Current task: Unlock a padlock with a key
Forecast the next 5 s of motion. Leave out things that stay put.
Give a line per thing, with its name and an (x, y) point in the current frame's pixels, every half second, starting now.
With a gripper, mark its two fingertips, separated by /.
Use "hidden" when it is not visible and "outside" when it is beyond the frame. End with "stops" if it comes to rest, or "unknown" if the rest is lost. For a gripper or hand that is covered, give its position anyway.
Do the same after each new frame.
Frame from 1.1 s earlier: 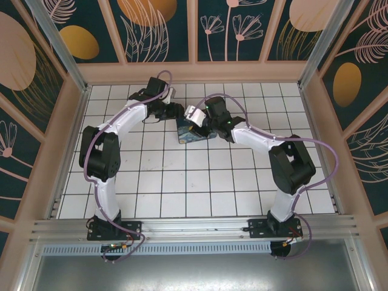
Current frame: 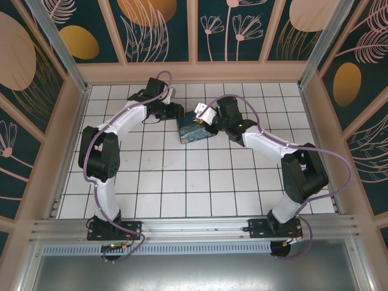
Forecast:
robot's left gripper: (173, 115)/(182, 114) (173, 115)/(181, 114) (173, 115)/(181, 114) (173, 116)/(181, 114) (173, 115)/(181, 114) (174, 116)/(182, 115) (174, 116)/(182, 115) (172, 114)/(179, 113) (174, 117)/(181, 116) (168, 113)/(177, 111) (163, 115)/(174, 112)
robot's right gripper: (201, 119)/(203, 113) (201, 132)/(205, 119) (203, 124)/(207, 113) (200, 127)/(204, 115) (200, 128)/(203, 118) (201, 124)/(202, 118) (201, 121)/(201, 120) (197, 116)/(197, 115) (190, 123)/(190, 122) (199, 117)/(199, 116) (247, 123)/(248, 123)

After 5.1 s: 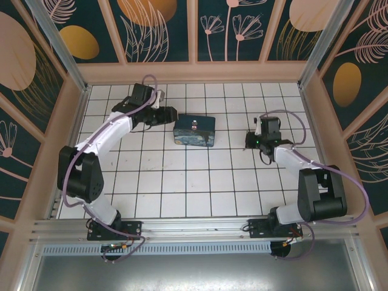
blue painted tin box: (194, 130) (194, 130) (194, 130) (188, 135) (184, 138) (184, 138) (175, 137) (167, 135) stops
small metal keys on a ring: (246, 149) (246, 157) (246, 157) (246, 157) (246, 157) (246, 157) (246, 157) (246, 157) hidden (246, 157) (246, 157)
robot's left gripper: (164, 119)/(175, 116) (165, 139)/(177, 137) (174, 149)/(184, 146) (168, 133)/(177, 128) (162, 133)/(171, 128) (173, 139)/(181, 134) (172, 135)/(180, 130) (174, 129)/(182, 125) (147, 118)/(165, 111) (105, 142)/(126, 137) (102, 134)/(123, 129)
robot's right gripper: (248, 136)/(249, 136) (246, 134)/(254, 135) (223, 107)/(228, 108) (206, 123)/(211, 123) (202, 130)/(205, 130) (192, 139)/(194, 139) (185, 140)/(187, 140) (185, 141)/(189, 140) (210, 133)/(229, 130) (263, 139)/(283, 143) (261, 132)/(282, 134)

